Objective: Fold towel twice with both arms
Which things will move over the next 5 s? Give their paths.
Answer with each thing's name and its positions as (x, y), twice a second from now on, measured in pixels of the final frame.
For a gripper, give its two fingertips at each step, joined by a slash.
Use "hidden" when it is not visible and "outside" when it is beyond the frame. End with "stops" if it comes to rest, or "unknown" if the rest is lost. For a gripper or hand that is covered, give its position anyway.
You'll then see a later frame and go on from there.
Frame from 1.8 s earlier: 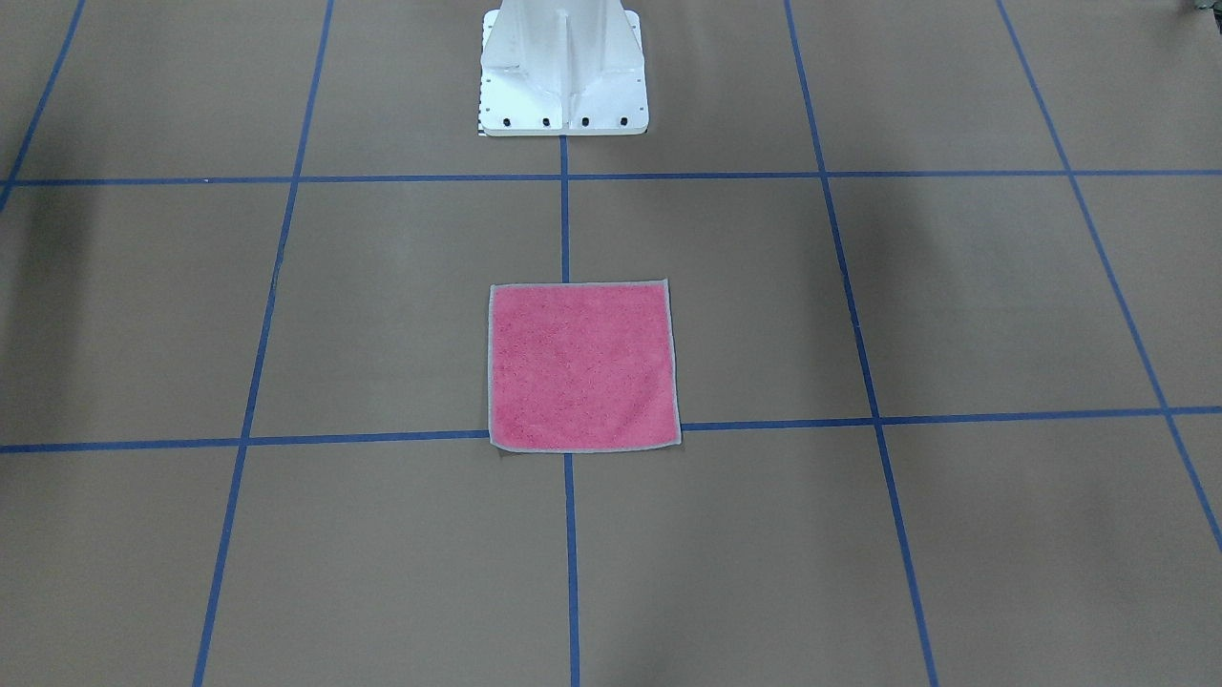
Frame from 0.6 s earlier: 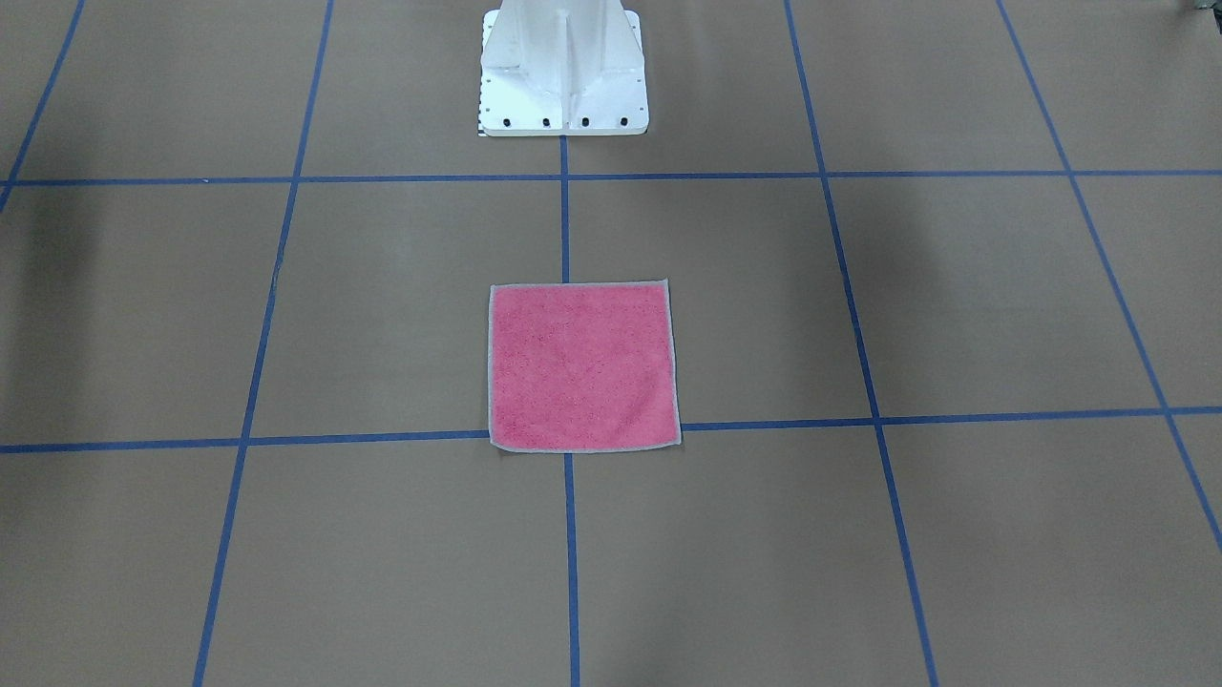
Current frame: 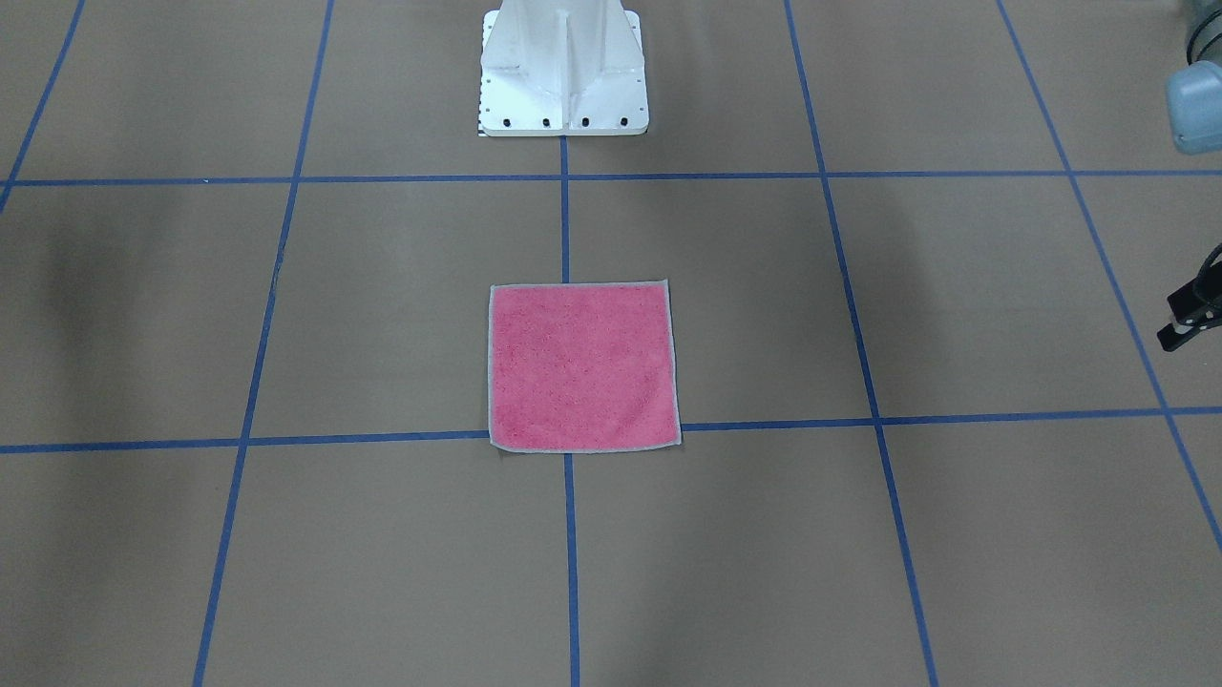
robot's left gripper: outside/(1164, 342) (1046, 358)/(976, 359) (866, 337)/(810, 347) (749, 310)/(698, 321) (690, 288)/(639, 297) (678, 283)/(628, 291) (675, 282)/(626, 290) stops
robot's right gripper: outside (25, 356)/outside (189, 350)/(118, 354) (291, 322)/(230, 325) (374, 300)/(316, 308) (414, 286)/(359, 296) (419, 282)/(363, 292) stops

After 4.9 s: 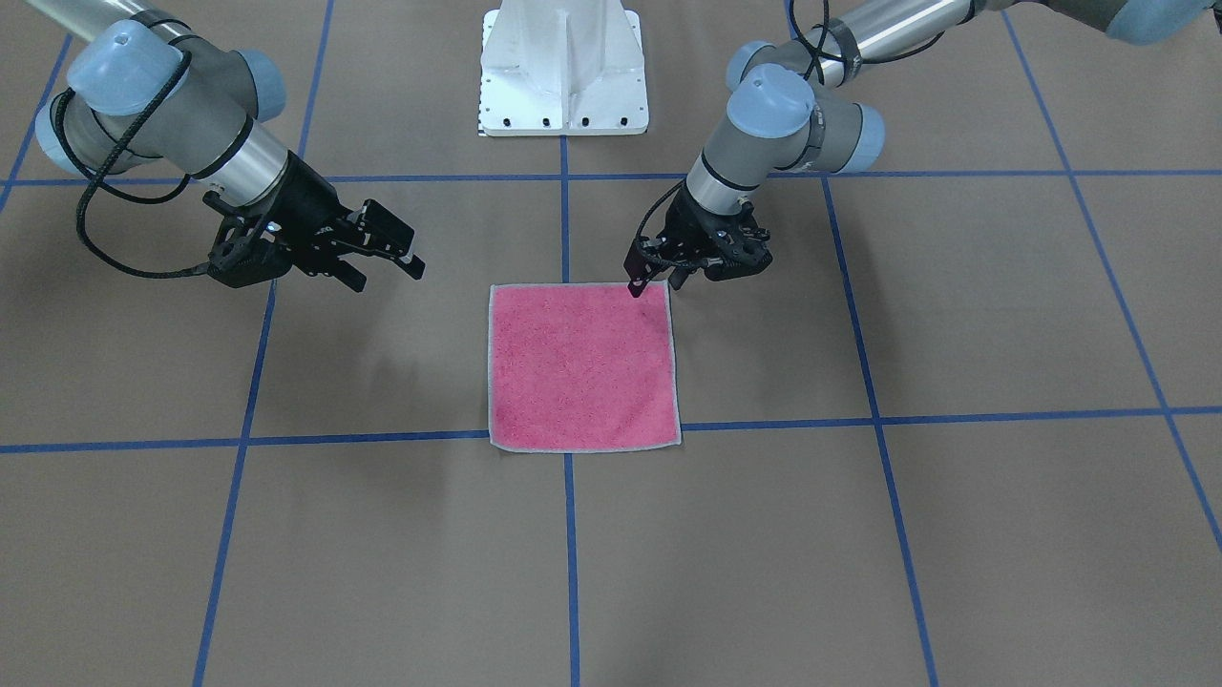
robot's left gripper: (669, 287)/(631, 293) (669, 287)/(632, 294) (667, 288)/(632, 293) (665, 288)/(634, 293) (660, 288)/(637, 292) (649, 289)/(649, 290) stops
robot's right gripper: (422, 277)/(368, 290) (422, 277)/(368, 290) (421, 277)/(366, 290) (418, 279)/(364, 292) (417, 280)/(363, 292) (419, 277)/(365, 289) (439, 281)/(385, 292) (484, 290)/(430, 298) (511, 290)/(457, 298) (527, 298)/(473, 304) (528, 298)/(475, 304)

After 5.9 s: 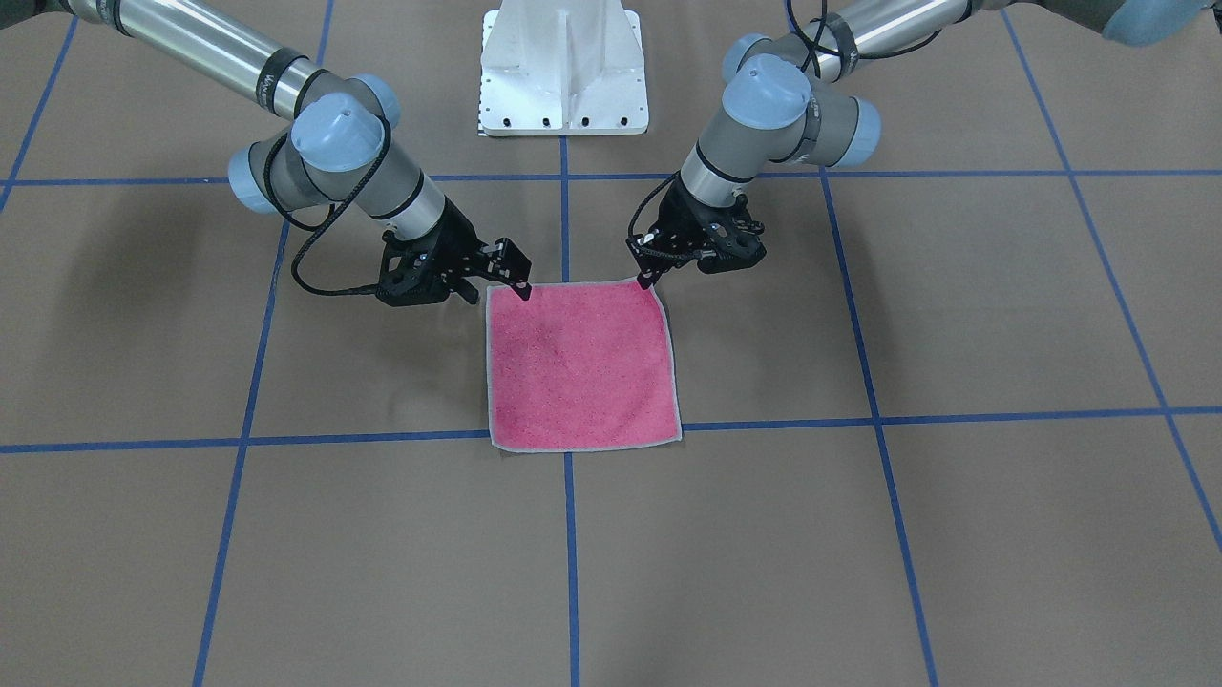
pink towel with grey underside: (582, 366) (582, 366) (582, 366) (582, 365) (582, 365) (582, 368) (582, 376) (582, 387) (583, 398) stops
robot's left gripper: (641, 286)/(641, 286) (642, 285)/(641, 285) (641, 284)/(640, 284) (641, 284)/(640, 284) (634, 279)/(633, 279) (642, 292)/(642, 292) (645, 304)/(644, 305) (651, 339)/(650, 339) (662, 358)/(661, 359) stops
robot's right gripper: (529, 298)/(480, 303) (527, 301)/(484, 305) (523, 303)/(492, 306) (518, 303)/(501, 305) (512, 303)/(510, 303) (512, 308)/(511, 309) (512, 323)/(511, 324) (513, 347)/(512, 347) (508, 371)/(507, 372) (515, 393)/(514, 393) (509, 405)/(508, 405)

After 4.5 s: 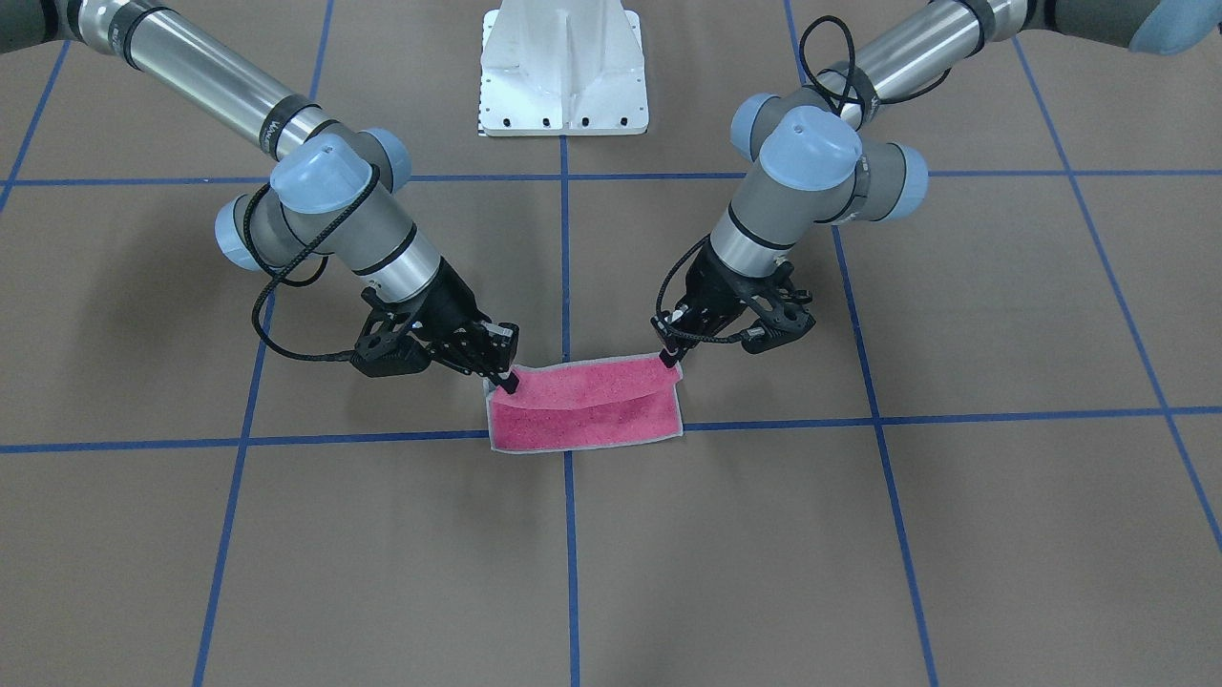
robot's left gripper: (666, 363)/(665, 363) (667, 364)/(667, 364) (668, 365)/(667, 365) (665, 362)/(664, 363) (661, 349)/(660, 349) (661, 342)/(660, 343) (662, 347)/(661, 347) (664, 347)/(650, 352) (685, 339)/(640, 359) (708, 348)/(661, 371) (723, 353)/(675, 376)
robot's right gripper: (515, 392)/(514, 392) (509, 404)/(508, 404) (504, 410)/(503, 410) (507, 409)/(506, 409) (513, 401)/(511, 401) (515, 397)/(514, 397) (511, 398)/(510, 398) (515, 399)/(508, 399) (534, 394)/(488, 394) (550, 384)/(496, 383) (553, 377)/(504, 365)

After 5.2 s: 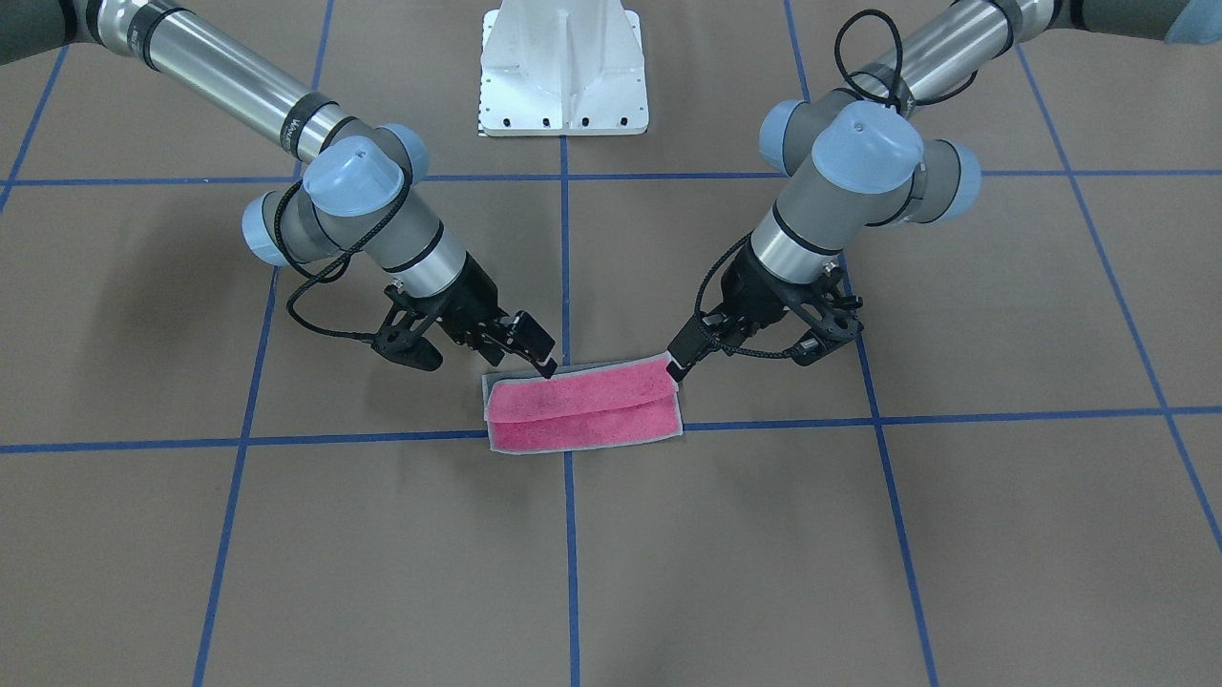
robot's left gripper: (725, 353)/(678, 376) (729, 353)/(681, 376) (730, 354)/(682, 377) (732, 355)/(685, 378) (735, 355)/(689, 378) (737, 355)/(690, 379) (739, 357)/(693, 380) (741, 357)/(695, 381) (747, 358)/(701, 382) (754, 359)/(708, 385) (756, 360)/(711, 385)
robot's right gripper: (552, 378)/(503, 366) (548, 388)/(498, 375) (554, 395)/(504, 381) (557, 397)/(507, 382) (566, 403)/(515, 388) (568, 417)/(517, 400) (572, 429)/(520, 411) (579, 440)/(527, 420) (578, 462)/(525, 440) (576, 484)/(522, 460) (578, 494)/(523, 469)

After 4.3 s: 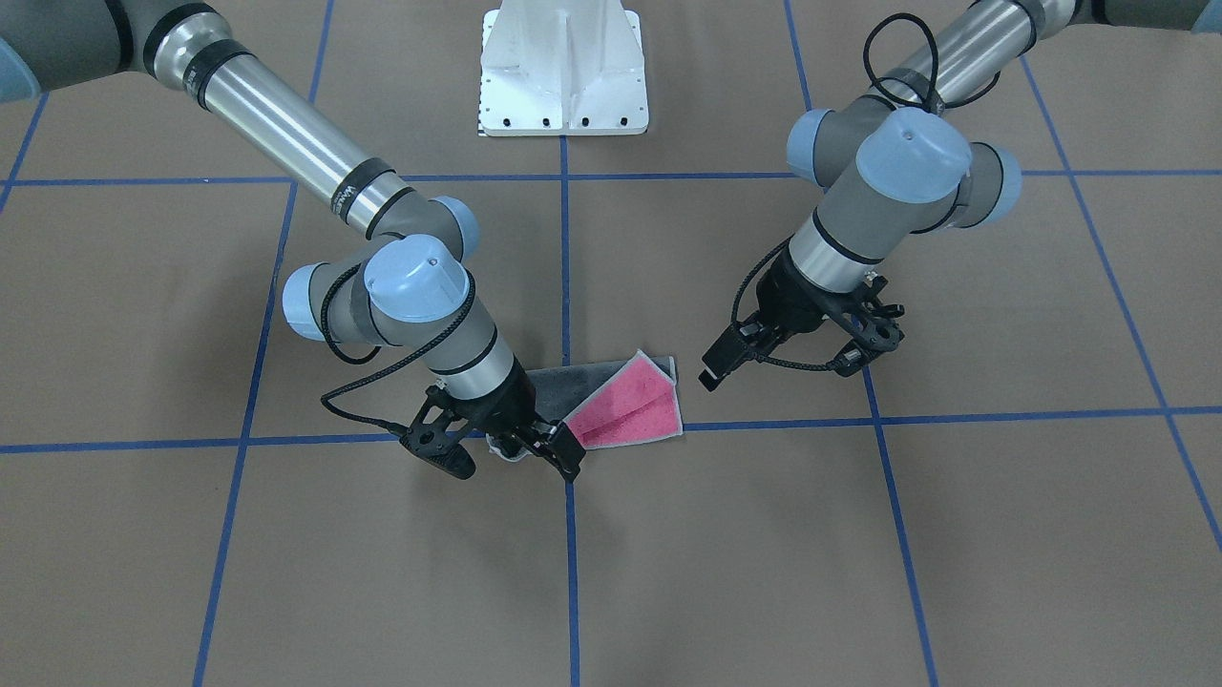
robot's left gripper: (752, 359)/(706, 384) (756, 360)/(711, 385) (757, 361)/(712, 386) (761, 363)/(715, 388) (772, 364)/(727, 389) (779, 365)/(733, 389) (785, 366)/(739, 390) (778, 361)/(733, 385) (737, 345)/(690, 366) (671, 332)/(623, 349) (656, 343)/(609, 360)
robot's right gripper: (576, 479)/(522, 455) (577, 493)/(523, 467) (588, 486)/(533, 462) (601, 452)/(546, 430) (620, 431)/(564, 412) (629, 430)/(573, 412) (636, 430)/(580, 412) (629, 454)/(572, 434) (604, 477)/(546, 455) (593, 480)/(535, 458) (583, 485)/(525, 464)

